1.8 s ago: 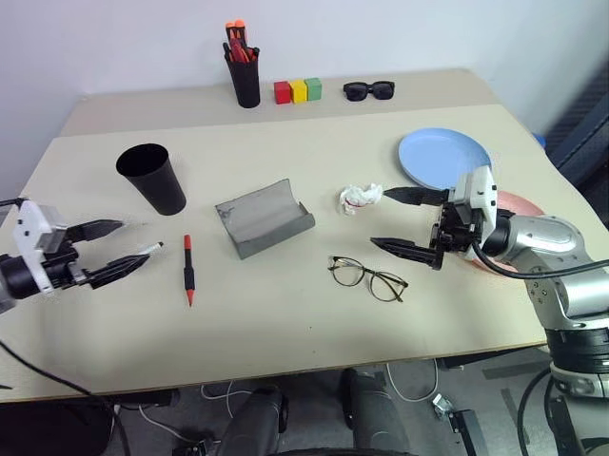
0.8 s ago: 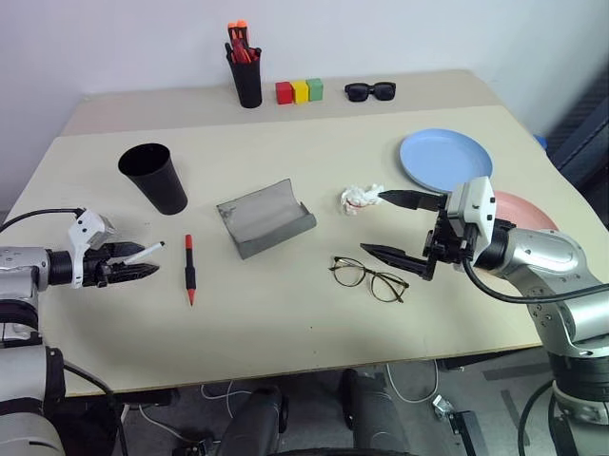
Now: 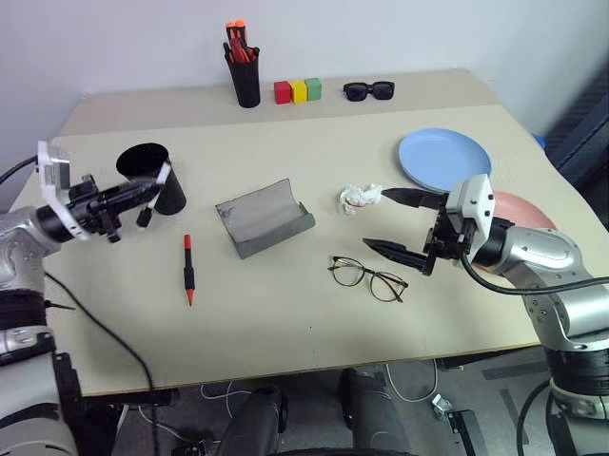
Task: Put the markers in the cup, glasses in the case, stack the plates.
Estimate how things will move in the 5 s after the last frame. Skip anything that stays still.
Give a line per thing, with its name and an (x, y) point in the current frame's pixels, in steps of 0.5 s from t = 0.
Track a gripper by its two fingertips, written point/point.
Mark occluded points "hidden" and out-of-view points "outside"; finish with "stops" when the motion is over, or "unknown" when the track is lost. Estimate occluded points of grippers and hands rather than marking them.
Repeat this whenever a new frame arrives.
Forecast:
white marker with black cap: (155, 193) (119, 112) hidden (152, 178) (152, 178) (157, 176) (161, 176) (165, 176) hidden hidden hidden
red and black marker: (189, 270) (189, 270) (189, 270) (189, 270) (189, 270) (192, 268) (194, 233) (189, 159) (165, 134) (160, 152) (164, 166)
left gripper: (158, 183)/(163, 187) (112, 95)/(121, 96) (101, 108)/(141, 112) (153, 148)/(190, 161) (155, 212)/(192, 210) (174, 249)/(207, 246) (185, 227)/(205, 227) (186, 163)/(194, 164) (159, 137)/(170, 138) (130, 116)/(160, 121) (215, 170)/(241, 185)
right gripper: (381, 192)/(363, 238) (373, 192)/(355, 238) (374, 192)/(356, 239) (374, 192)/(357, 239) (374, 189)/(358, 236) (372, 187)/(356, 235) (372, 187)/(355, 235) (370, 186)/(354, 234) (369, 182)/(352, 229) (368, 179)/(351, 225) (372, 176)/(354, 223)

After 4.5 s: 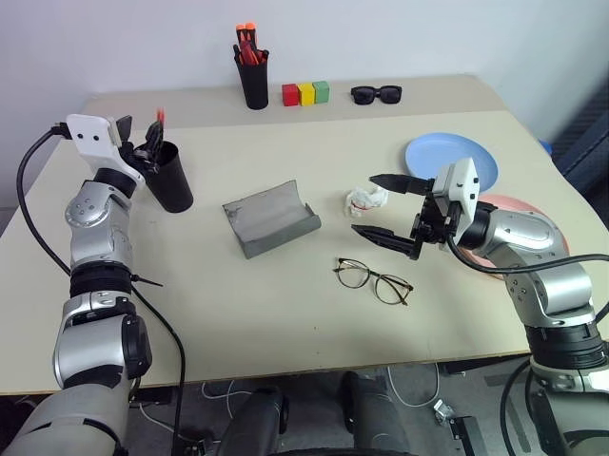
red and black marker: (160, 152) (164, 166) (167, 177) stops
grey glasses case: (272, 219) (269, 220) (269, 224) (272, 235) (274, 246) (275, 253) stops
round-framed eyeglasses: (374, 280) (371, 280) (368, 279) (368, 279) (368, 279) (369, 279) (371, 277) (373, 276) (354, 241) (294, 222) (271, 249)
left gripper: (130, 116)/(160, 121) (215, 170)/(241, 185) (289, 219)/(309, 241) (283, 223)/(299, 245) (276, 227)/(289, 248) (263, 221)/(274, 253) (249, 223)/(259, 258) (236, 225)/(245, 263) (217, 232)/(227, 269) (195, 234)/(209, 269) (194, 229)/(211, 263)
right gripper: (368, 179)/(351, 225) (372, 176)/(354, 223) (377, 174)/(356, 220) (378, 176)/(358, 223) (380, 178)/(360, 225) (380, 197)/(364, 240) (376, 227)/(366, 253) (373, 257)/(369, 266) (357, 229)/(353, 235) (298, 212)/(296, 218) (278, 232)/(271, 252)

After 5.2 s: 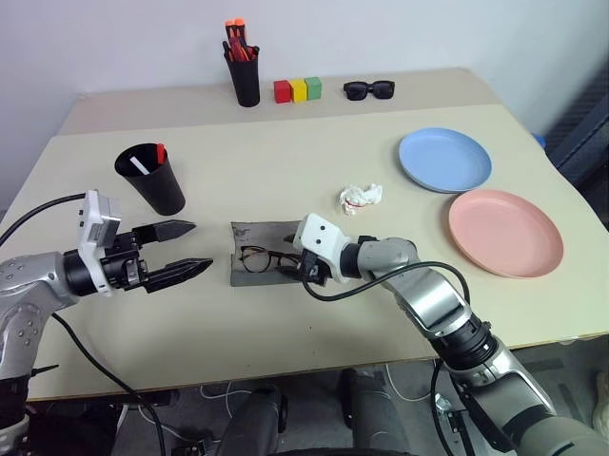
grey glasses case: (275, 253) (277, 253) (273, 255) (271, 267) (276, 281) (276, 281) (278, 280) (277, 281) (276, 281) stops
pink plate: (506, 234) (506, 234) (503, 231) (499, 229) (501, 230) (501, 230) (512, 229) (506, 164) (475, 136) (456, 145) (437, 153)
left gripper: (197, 225)/(214, 260) (213, 187)/(225, 197) (236, 208)/(244, 214) (251, 238)/(256, 242) (261, 233)/(265, 238) (247, 197)/(259, 227) (256, 194)/(267, 223) (255, 193)/(268, 223) (253, 195)/(268, 225) stops
right gripper: (284, 238)/(274, 268) (313, 170)/(284, 201) (321, 171)/(292, 203) (326, 171)/(296, 203) (330, 171)/(300, 201) (473, 220)/(447, 237) (475, 231)/(470, 240) (470, 171)/(467, 181) (435, 152)/(429, 163) (396, 168)/(379, 183) (357, 184)/(328, 202)

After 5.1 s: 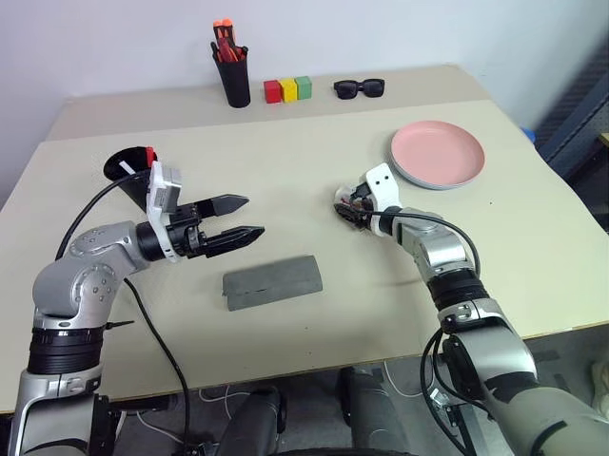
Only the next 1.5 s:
left gripper: (249, 199)/(265, 229) (245, 202)/(262, 231) (240, 204)/(258, 233) (232, 209)/(251, 238)
right gripper: (346, 195)/(334, 204) (363, 174)/(345, 192) (379, 152)/(356, 179) (380, 151)/(358, 188)

